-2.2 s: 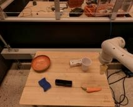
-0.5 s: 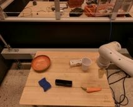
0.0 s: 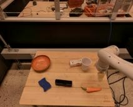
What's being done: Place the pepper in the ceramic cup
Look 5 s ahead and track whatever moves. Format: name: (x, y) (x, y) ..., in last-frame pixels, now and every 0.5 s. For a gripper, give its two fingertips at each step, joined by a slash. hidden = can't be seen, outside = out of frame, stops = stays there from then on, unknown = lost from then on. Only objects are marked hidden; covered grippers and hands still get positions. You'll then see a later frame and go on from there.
robot's right gripper: (99, 80)/(94, 66) (99, 82)/(93, 68) (99, 85)/(92, 71) (98, 88)/(90, 74) (97, 91)/(89, 77) (96, 92)/(88, 79) (95, 93)/(87, 80) (94, 94)/(87, 81) (92, 91)/(88, 85) (91, 88)/(90, 87) (92, 86)/(91, 85)

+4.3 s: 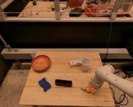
orange toy carrot with green stem: (91, 90) (92, 88) (92, 86) (93, 83) (95, 80) (96, 75) (96, 71) (96, 68) (96, 66) (94, 63) (92, 62)
robot's right gripper: (91, 89)/(90, 87) (91, 87)/(90, 86) (92, 85)/(92, 84) (93, 83)/(92, 82) (94, 79)/(94, 78) (96, 74)/(95, 73) (96, 71)/(95, 70) (95, 68)/(95, 67) (95, 65)/(95, 64) (94, 63)/(93, 62) (92, 62)/(92, 61)

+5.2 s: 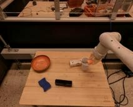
orange toy carrot with green stem: (91, 61) (91, 60) (90, 60) (90, 59) (90, 58) (90, 58) (91, 57) stops
robot's right gripper: (92, 61)/(91, 61) (91, 60)/(90, 59) (90, 60)/(90, 59) (90, 59)/(89, 58) (90, 58)/(89, 57) (90, 58)/(89, 57) (90, 58)/(90, 57) stops

